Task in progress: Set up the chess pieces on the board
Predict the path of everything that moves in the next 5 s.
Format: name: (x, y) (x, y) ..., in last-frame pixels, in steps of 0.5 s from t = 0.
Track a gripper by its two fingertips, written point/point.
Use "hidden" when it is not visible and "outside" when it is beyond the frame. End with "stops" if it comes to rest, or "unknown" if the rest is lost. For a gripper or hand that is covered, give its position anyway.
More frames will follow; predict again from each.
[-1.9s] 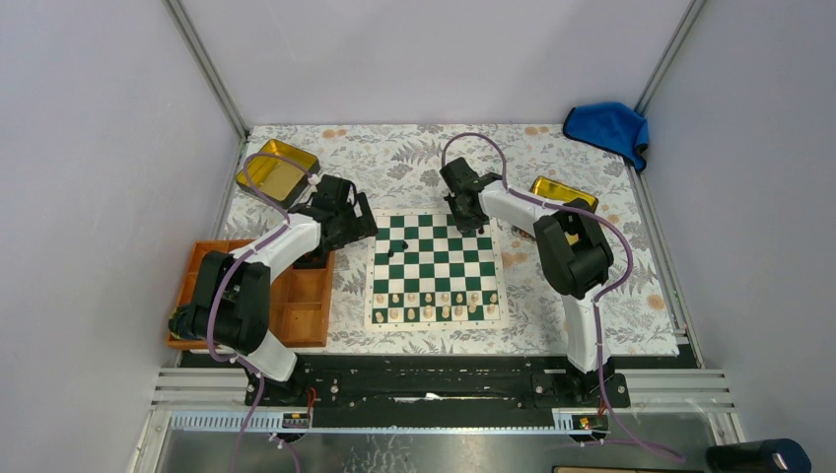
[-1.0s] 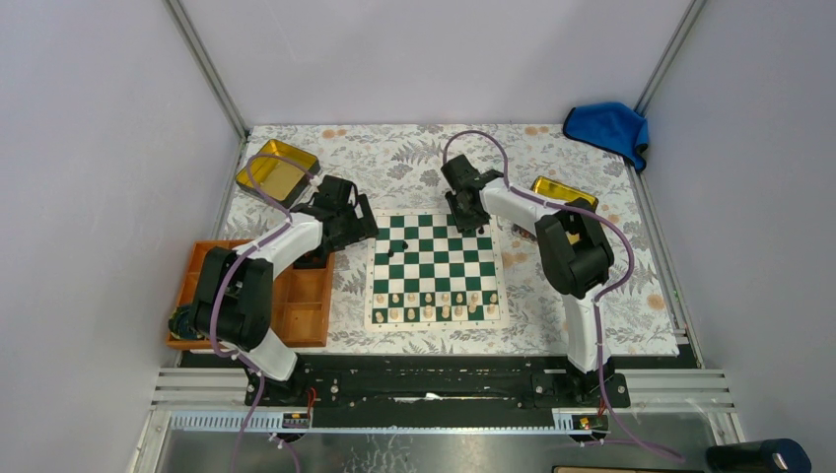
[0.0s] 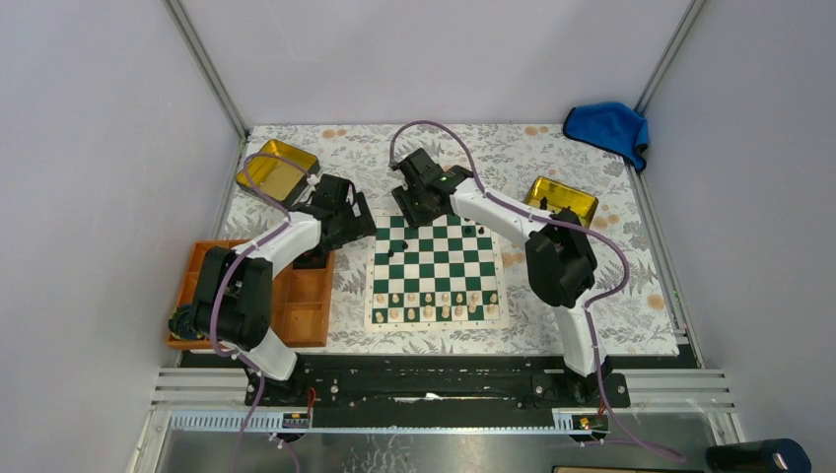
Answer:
black pawn: (404, 246) (404, 246) (404, 246) (404, 245) (406, 244) (420, 235) (443, 230) (450, 229) stops
robot's right gripper: (411, 226)/(425, 219) (403, 240)/(415, 232) (400, 242)/(410, 236) (402, 244)/(409, 239) (406, 242)/(406, 242) (416, 231)/(416, 231) (445, 227)/(445, 227) (452, 226)/(452, 226) (455, 228)/(455, 228) (451, 231)/(461, 227) (426, 223)/(436, 217)

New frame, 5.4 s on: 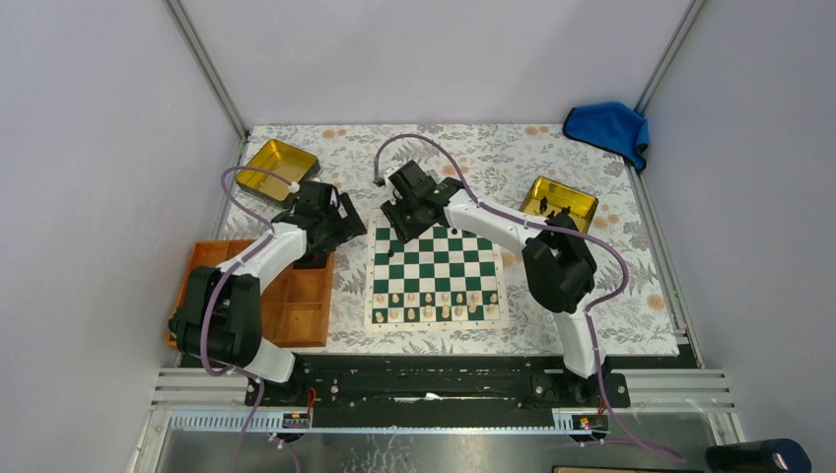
black pawn: (391, 252) (391, 252) (391, 252) (391, 252) (391, 252) (392, 250) (411, 239) (435, 230) stops
robot's right gripper: (400, 239)/(409, 232) (389, 253)/(397, 246) (388, 256)/(396, 250) (387, 255)/(393, 250) (387, 253)/(391, 250) (390, 250)/(390, 250) (410, 234)/(411, 234) (436, 226)/(436, 225) (439, 229)/(440, 229) (436, 231)/(444, 228) (431, 211)/(443, 206)

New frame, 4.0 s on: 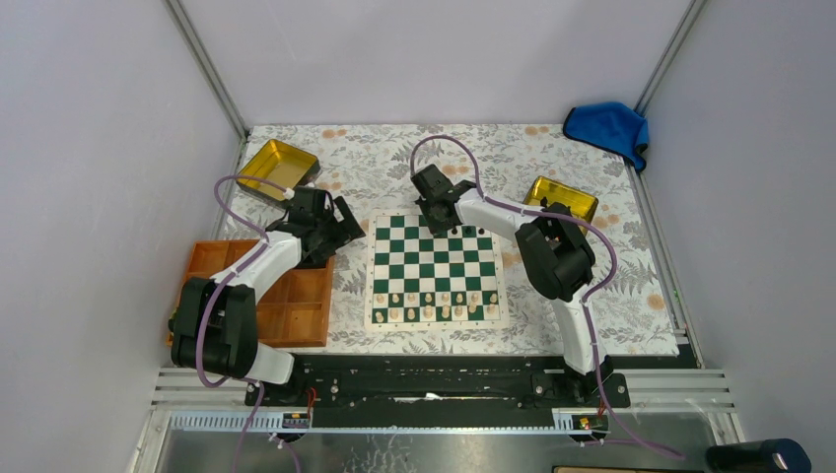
robot's left gripper: (335, 250)/(362, 233) (335, 251)/(363, 233) (330, 233)/(358, 216) (353, 195)/(383, 181) (365, 204)/(396, 192) (362, 209)/(393, 198) stops
robot's right gripper: (439, 229)/(440, 229) (436, 231)/(444, 228) (431, 208)/(443, 203) (507, 163)/(528, 165) (552, 189)/(569, 197) (543, 195)/(557, 202) (545, 192)/(555, 197) (543, 195)/(551, 199) (544, 197)/(550, 200) stops

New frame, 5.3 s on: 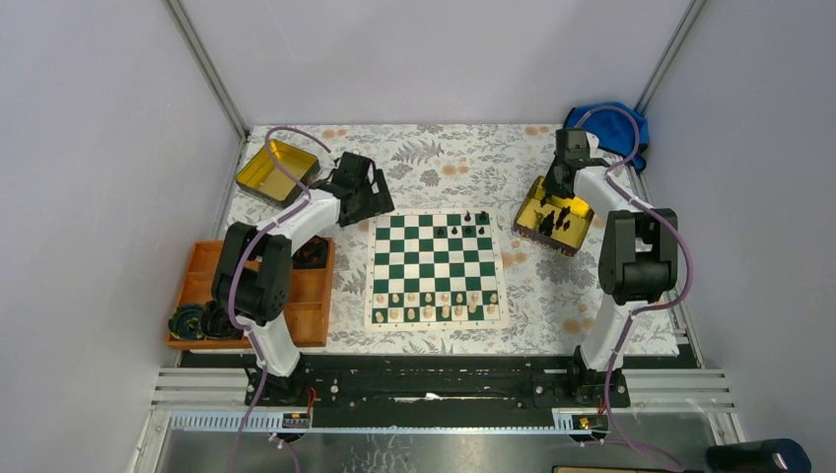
black bishop: (545, 199) hidden hidden (451, 200) (452, 205) (453, 211) (453, 216) stops
robot's left gripper: (357, 219)/(388, 208) (351, 223)/(382, 211) (348, 229)/(379, 217) (347, 232)/(378, 220) stops
robot's right gripper: (550, 191)/(552, 192) (522, 185)/(523, 186) (473, 181)/(475, 181) (452, 193)/(454, 193) (452, 207)/(454, 207) (453, 209)/(454, 209) (455, 213)/(457, 213) (455, 216)/(457, 216) (452, 217)/(458, 217) (452, 217)/(460, 216) (472, 173)/(486, 173)

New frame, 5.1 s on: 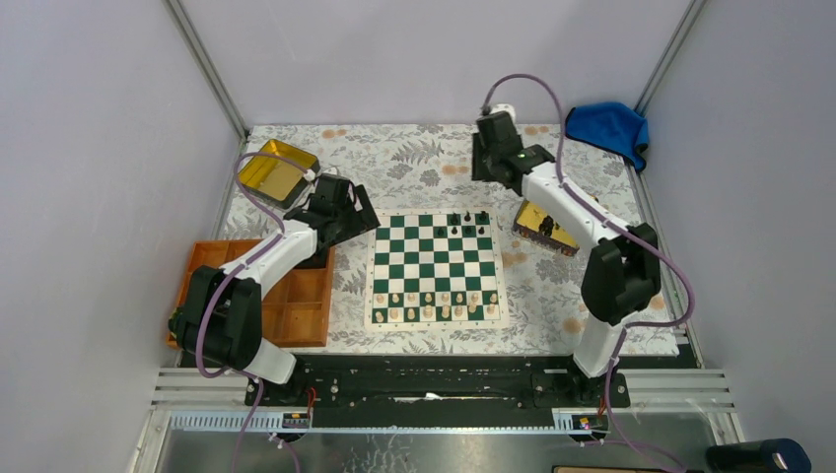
black pawn: hidden (543, 203) (543, 203) (543, 203) (543, 203) (543, 203) (546, 189) hidden hidden (422, 220) (424, 226)
robot's right gripper: (478, 171)/(493, 171) (535, 185)/(548, 189) (540, 199)/(551, 203) (542, 196)/(551, 200) (543, 195)/(548, 197) (545, 198)/(545, 198) (549, 185)/(550, 185) (498, 183)/(500, 183) (424, 201)/(426, 201) (423, 215)/(424, 214) (424, 222)/(426, 222)

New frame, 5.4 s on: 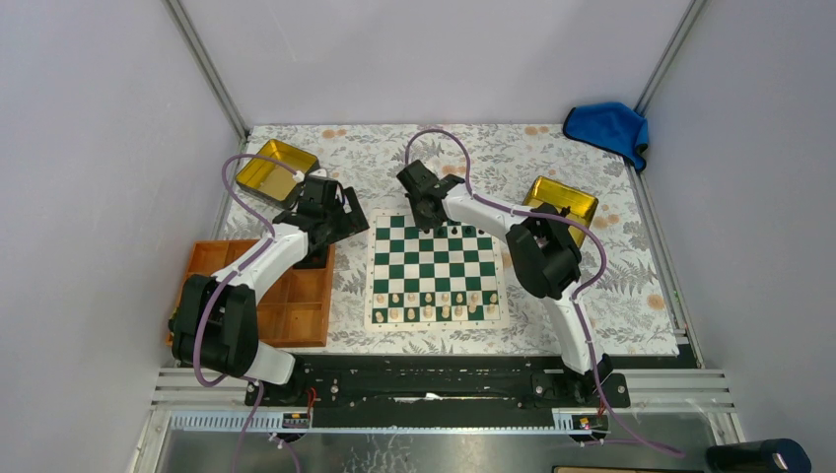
robot's left gripper: (334, 237)/(365, 224) (334, 238)/(365, 225) (334, 238)/(365, 225) (334, 238)/(365, 225) (330, 230)/(360, 216) stops
robot's right gripper: (426, 227)/(427, 227) (427, 229)/(428, 229) (426, 230)/(429, 229) (421, 222)/(430, 219) (435, 181)/(445, 178) (530, 185)/(542, 187) (540, 200)/(550, 203) (539, 213)/(549, 216) (539, 216)/(549, 219) stops

